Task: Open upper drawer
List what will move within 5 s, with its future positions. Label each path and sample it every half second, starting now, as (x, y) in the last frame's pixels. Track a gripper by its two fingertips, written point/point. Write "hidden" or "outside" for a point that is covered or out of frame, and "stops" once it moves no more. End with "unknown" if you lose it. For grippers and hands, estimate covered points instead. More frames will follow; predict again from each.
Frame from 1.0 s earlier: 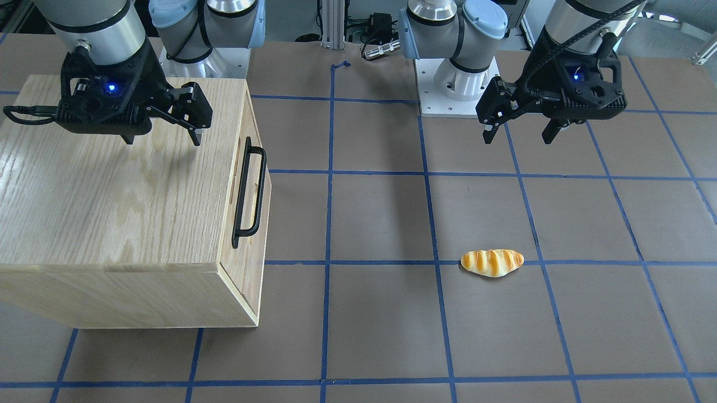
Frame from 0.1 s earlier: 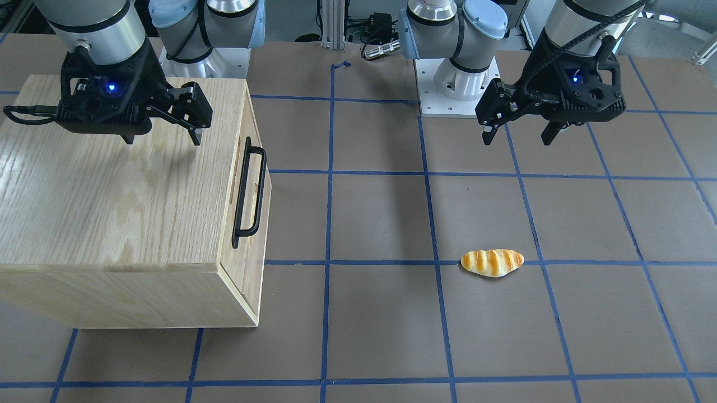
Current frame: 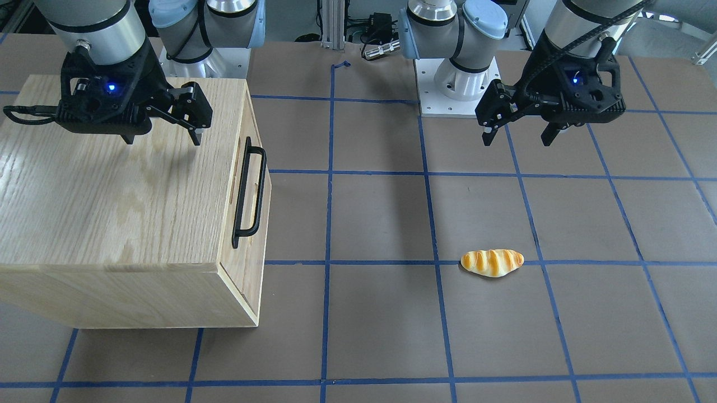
wooden upper drawer with black handle: (166, 193) (166, 193) (166, 193) (166, 193) (166, 193) (166, 193) (166, 193) (170, 193) (177, 193) (184, 193) (195, 193)
robot's left gripper: (545, 136)/(489, 138) (545, 137)/(489, 139) (526, 149)/(473, 154) (445, 192)/(395, 192) (372, 201)/(324, 198) (331, 188)/(283, 181) (315, 185)/(268, 177) (306, 195)/(260, 187) (310, 201)/(268, 194) (318, 204)/(281, 198) (332, 208)/(291, 203)

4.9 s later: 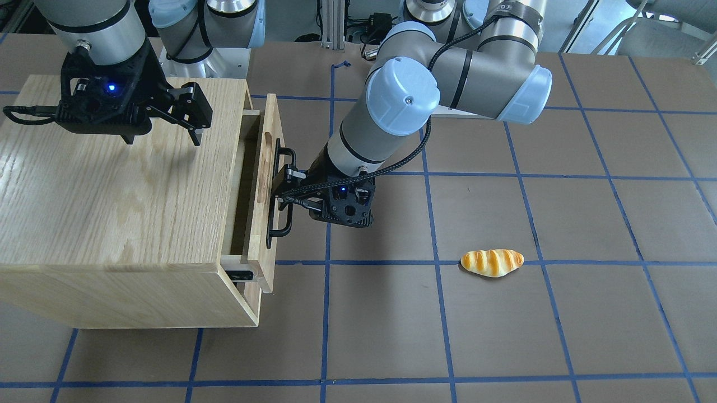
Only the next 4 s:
wooden upper drawer with black handle: (194, 193) (209, 193) (230, 193) (252, 193) (274, 193) (285, 193) (295, 193) stops
robot's left gripper: (330, 208)/(290, 203) (346, 213)/(302, 208) (371, 216)/(326, 212) (397, 208)/(353, 203) (412, 209)/(370, 205) (438, 213)/(395, 210) (461, 182)/(415, 180) (507, 136)/(454, 138) (538, 158)/(480, 161)

